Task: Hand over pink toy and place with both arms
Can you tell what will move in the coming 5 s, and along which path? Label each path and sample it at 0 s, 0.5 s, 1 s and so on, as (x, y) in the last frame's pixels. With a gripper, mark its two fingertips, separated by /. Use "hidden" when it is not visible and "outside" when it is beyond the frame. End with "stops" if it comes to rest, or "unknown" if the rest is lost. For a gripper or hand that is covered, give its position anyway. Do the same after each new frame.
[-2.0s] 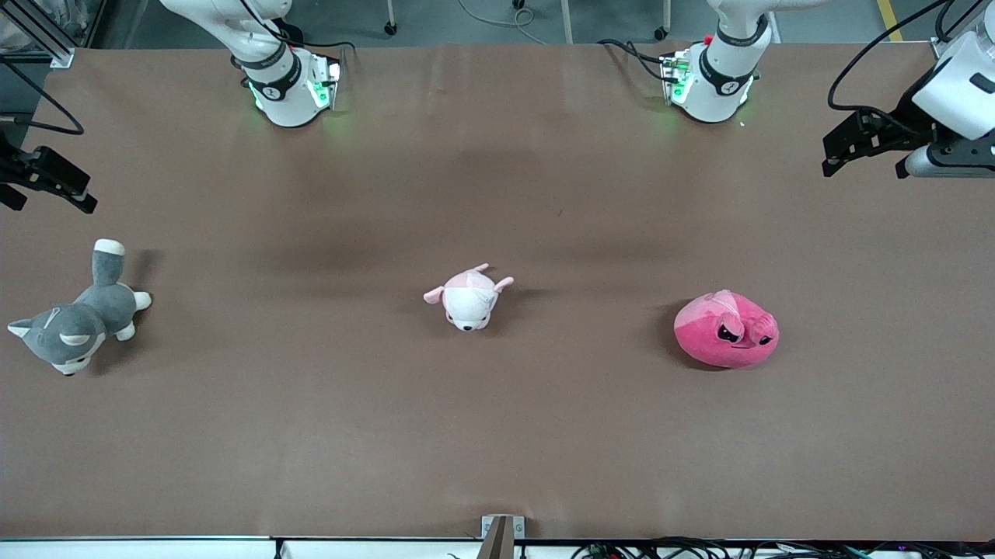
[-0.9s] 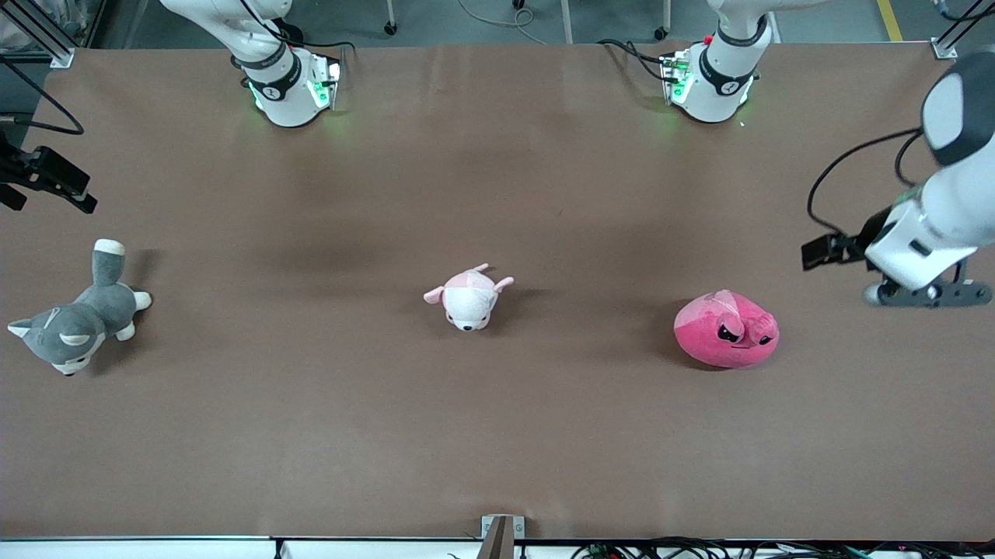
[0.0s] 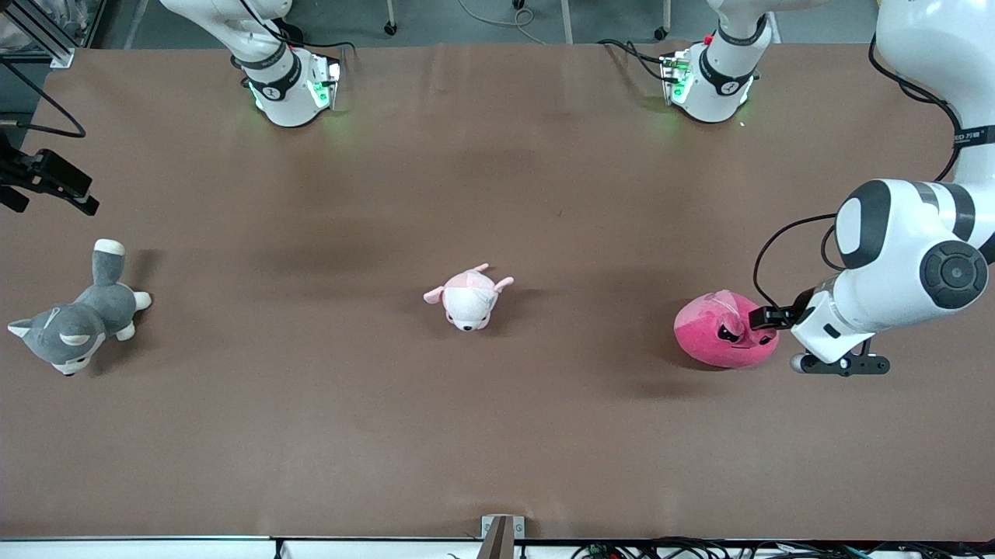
round bright pink plush toy: (726, 329) (726, 329) (725, 329) (691, 332) (619, 305) (491, 242) (422, 208) (399, 210) (389, 215) stops
robot's left gripper: (755, 326)/(796, 327) (761, 325)/(777, 325) (765, 326)/(768, 326) (722, 315)/(725, 315) (622, 272)/(625, 272) (502, 196)/(505, 196) (417, 159)/(420, 160) (384, 164)/(387, 163) (373, 168)/(376, 168) stops
robot's right gripper: (27, 206)/(92, 209) (27, 207)/(93, 210) (28, 207)/(93, 210) (29, 207)/(94, 210) (41, 205)/(106, 207) (102, 209)/(156, 204) (195, 211)/(232, 198) (256, 204)/(283, 190) (291, 192)/(319, 175) (307, 192)/(336, 175) (319, 201)/(348, 185)

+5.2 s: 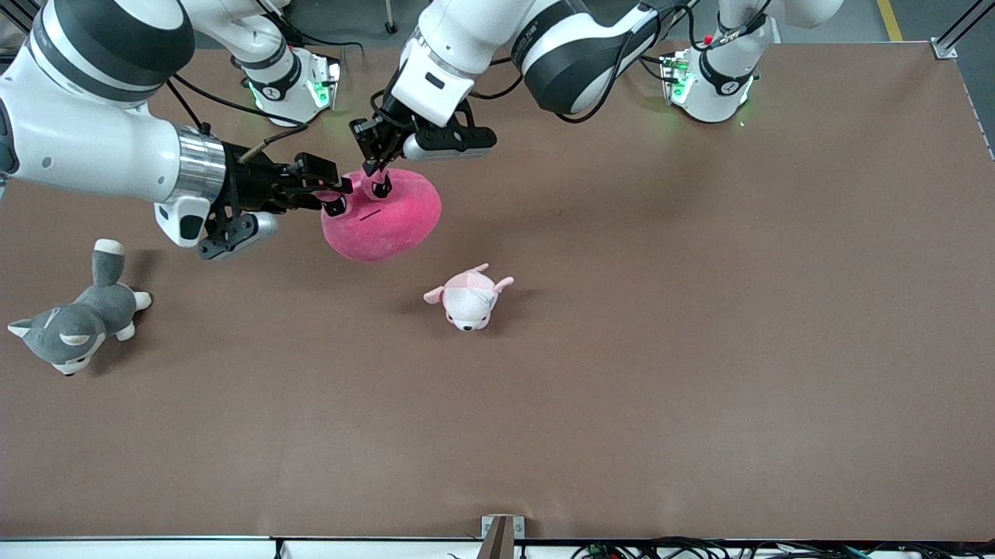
round bright pink plush toy: (381, 214) (392, 210) (378, 218) (364, 226) (284, 260) (240, 296) (246, 308) (253, 312) stops
robot's left gripper: (366, 170)/(370, 170) (366, 170)/(370, 170) (359, 172)/(377, 170) (370, 188)/(421, 181) (512, 262)/(564, 243) (636, 309)/(691, 291) (725, 276)/(787, 262) (823, 212)/(901, 207) (855, 168)/(928, 165) (828, 163)/(897, 161) (822, 172)/(890, 173)
robot's right gripper: (322, 202)/(351, 187) (328, 205)/(346, 196) (338, 201)/(342, 199) (333, 201)/(338, 199) (248, 238)/(252, 237) (200, 281)/(204, 281) (203, 295)/(207, 293) (211, 299)/(214, 298) (222, 301)/(224, 299) (227, 302)/(230, 300) (182, 318)/(205, 306)

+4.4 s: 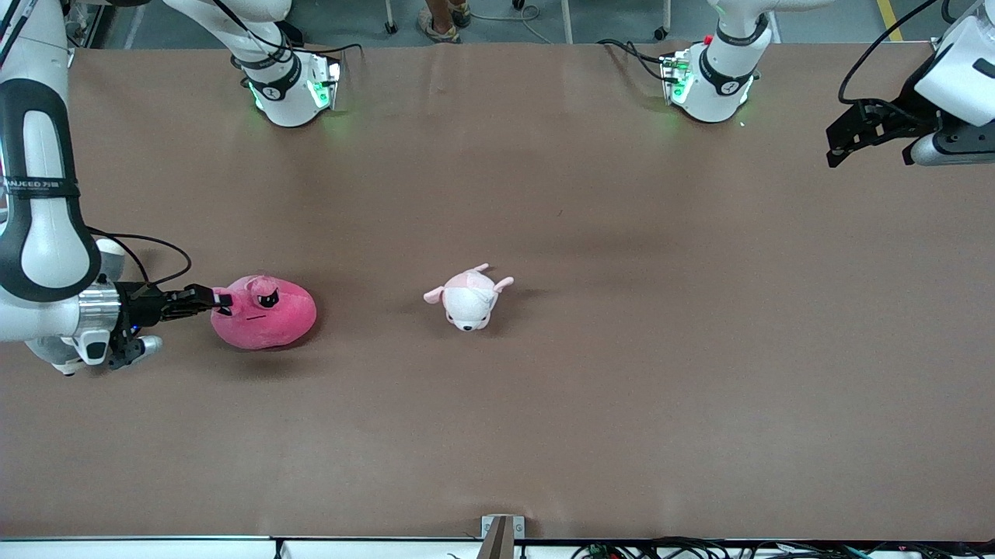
robot's left gripper: (831, 163)/(900, 161) (821, 170)/(889, 171) stops
robot's right gripper: (226, 302)/(229, 300) (198, 316)/(216, 306) (119, 310)/(156, 297) (60, 269)/(116, 265) (15, 246)/(81, 246) outside/(69, 248) outside/(56, 250) (1, 220)/(70, 221) (26, 206)/(92, 208) (26, 202)/(92, 204) (24, 194)/(90, 196)

